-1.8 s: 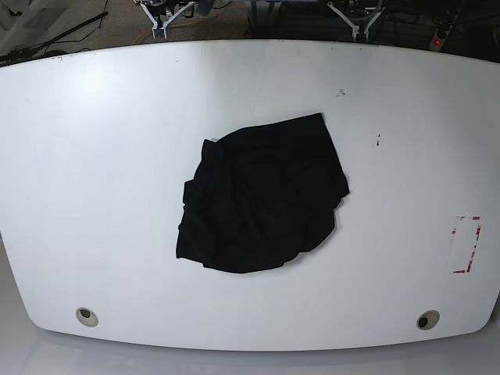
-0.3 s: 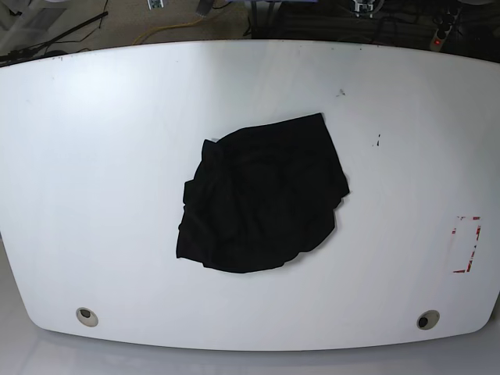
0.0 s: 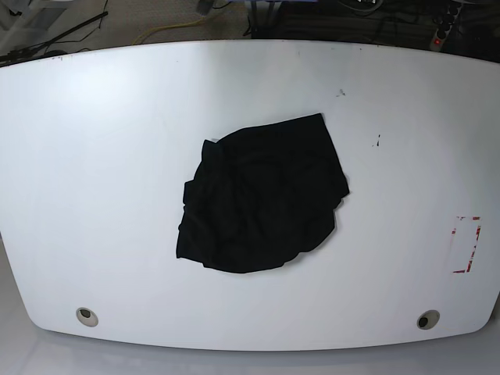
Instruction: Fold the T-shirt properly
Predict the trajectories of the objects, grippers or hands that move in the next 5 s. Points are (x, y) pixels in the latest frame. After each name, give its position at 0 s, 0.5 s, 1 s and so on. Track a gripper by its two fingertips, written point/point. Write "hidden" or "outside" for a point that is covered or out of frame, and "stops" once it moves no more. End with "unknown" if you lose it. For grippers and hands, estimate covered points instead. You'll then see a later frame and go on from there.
robot's left gripper: outside outside (416, 16)/(376, 14) (420, 62)/(377, 60) (420, 93)/(374, 94) (419, 94)/(374, 95) (419, 94)/(373, 95) (417, 94)/(372, 95) (379, 113)/(333, 110) (342, 133)/(299, 122) (319, 139)/(293, 131)
robot's right gripper: outside outside (153, 13)/(132, 16) (154, 68)/(132, 72) (166, 123)/(137, 125) (183, 163)/(157, 165) (215, 180)/(189, 182) (231, 190)/(207, 190) (207, 201)/(206, 201) (196, 202)/(195, 202) (194, 205)/(193, 205)

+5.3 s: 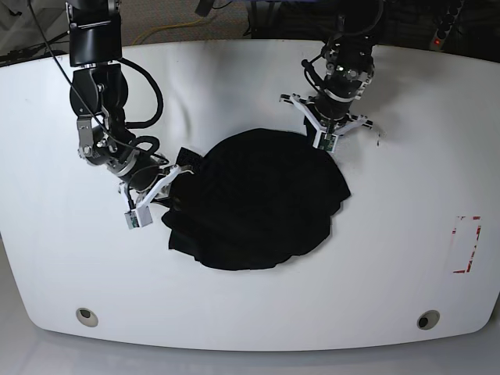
black T-shirt: (256, 200) (261, 237) (266, 274) (269, 296) (264, 260) (260, 224) (261, 182) (262, 157) (262, 153) (259, 165) (261, 186)
robot's left gripper: (317, 139)/(316, 139) (375, 185)/(374, 185) (424, 259)/(422, 259) (479, 348)/(477, 348) (455, 311)/(453, 311) (417, 201)/(416, 201) (419, 124)/(418, 123) (415, 76)/(414, 76) (411, 85)/(410, 84) (401, 111)/(400, 111) (409, 161)/(408, 161)
robot's right gripper: (185, 209)/(184, 210) (164, 259)/(163, 259) (121, 353)/(120, 353) outside (105, 357)/(104, 357) (111, 230)/(110, 230) (125, 126)/(124, 126) (126, 96)/(125, 97) (128, 97)/(127, 97) (120, 119)/(119, 119) (128, 161)/(127, 161)

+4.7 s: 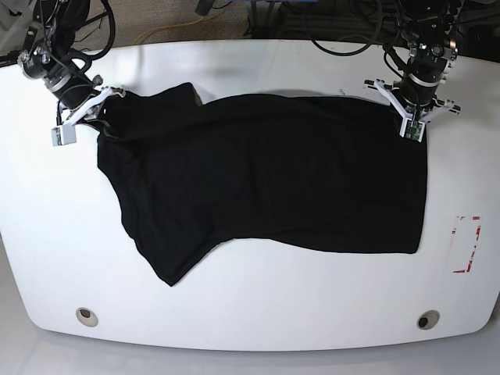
black T-shirt: (257, 173) (264, 195) (267, 195) (268, 194) (268, 194) (267, 197) (266, 167) (264, 135) (256, 126) stops
robot's left gripper: (403, 129)/(402, 129) (422, 177)/(421, 176) (418, 174)/(417, 173) (433, 176)/(399, 169) (441, 163)/(403, 153) (435, 159)/(397, 151) (420, 137)/(411, 135) (418, 82)/(409, 78) (426, 95)/(390, 74) (444, 139)/(407, 121) (420, 129)/(390, 110)
robot's right gripper: (119, 136)/(118, 136) (127, 176)/(127, 176) (126, 189)/(125, 189) (132, 192)/(102, 193) (121, 166)/(92, 167) (122, 169)/(106, 167) (116, 149)/(114, 149) (100, 100)/(98, 100) (94, 92)/(91, 93) (97, 96)/(95, 96) (99, 97)/(97, 97)

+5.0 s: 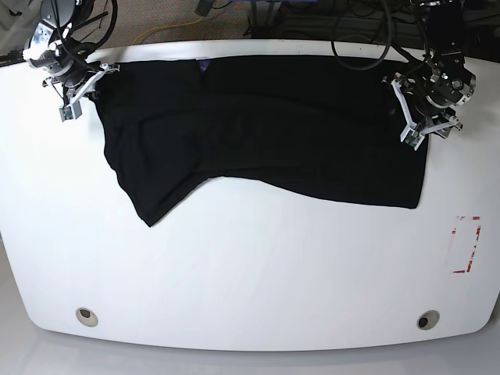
robot's left gripper: (420, 129)/(390, 110) (426, 125)/(417, 120) (437, 128)/(425, 122) (433, 133)/(404, 118) (463, 145)/(434, 131) (456, 154)/(424, 140) (445, 170)/(413, 157) (448, 170)/(416, 156) (444, 165)/(413, 152) (445, 166)/(413, 153) (455, 194)/(416, 189)
robot's right gripper: (99, 97)/(97, 97) (103, 97)/(100, 97) (103, 97)/(101, 97) (104, 97)/(102, 97) (103, 96)/(101, 97) (116, 109)/(87, 113) (124, 157)/(94, 163) (133, 204)/(107, 208) (163, 229)/(140, 232) (165, 225)/(149, 226) (160, 222)/(157, 223)

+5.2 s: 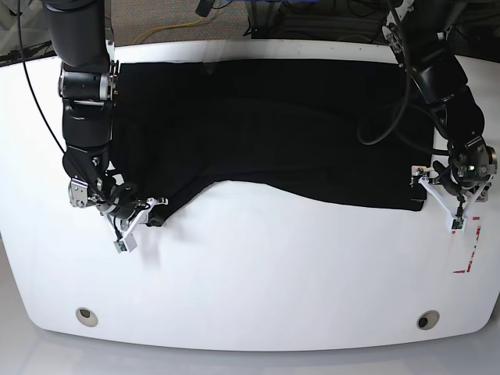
black T-shirt: (263, 130) (264, 133) (264, 135) (264, 139) (266, 148) (261, 135) (255, 121) (252, 113) (249, 107) (247, 100) (249, 108)
robot's left gripper: (458, 203)/(420, 201) (433, 207)/(397, 205) (414, 211)/(411, 211) (426, 213)/(425, 213) (433, 212)/(432, 211) (433, 195)/(432, 195) (429, 146)/(429, 146) (424, 123)/(422, 122) (439, 131)/(410, 116) (419, 134)/(390, 117) (418, 107)/(394, 91)
robot's right gripper: (159, 222)/(157, 222) (160, 222)/(157, 222) (158, 222)/(156, 222) (157, 239)/(154, 240) (134, 241)/(131, 242) (118, 210)/(115, 211) (126, 167)/(124, 168) (115, 142)/(113, 143) (110, 137)/(79, 144) (128, 137)/(98, 144) (126, 104)/(103, 109)

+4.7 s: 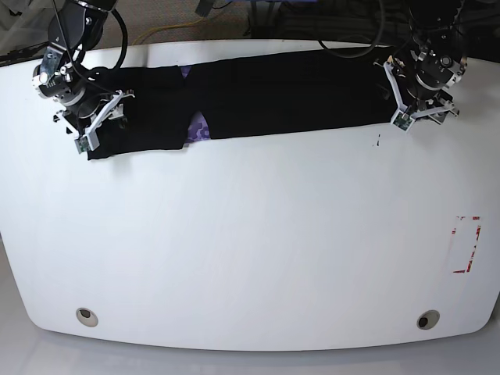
black T-shirt: (246, 99) (250, 112) (253, 128) (252, 141) (252, 141) (252, 141) (252, 141) (252, 141) (252, 141) (254, 137) (256, 134)
robot's left gripper: (415, 122)/(388, 105) (420, 107)/(396, 91) (417, 145)/(393, 133) (434, 185)/(408, 170) (415, 192)/(391, 179) (416, 163)/(393, 148) (432, 146)/(407, 130) (424, 174)/(419, 172) (404, 168)/(400, 166) (417, 130)/(414, 128) (425, 125)/(419, 121)
robot's right gripper: (125, 127)/(101, 132) (127, 101)/(105, 105) (125, 140)/(105, 142) (126, 149)/(106, 150) stops

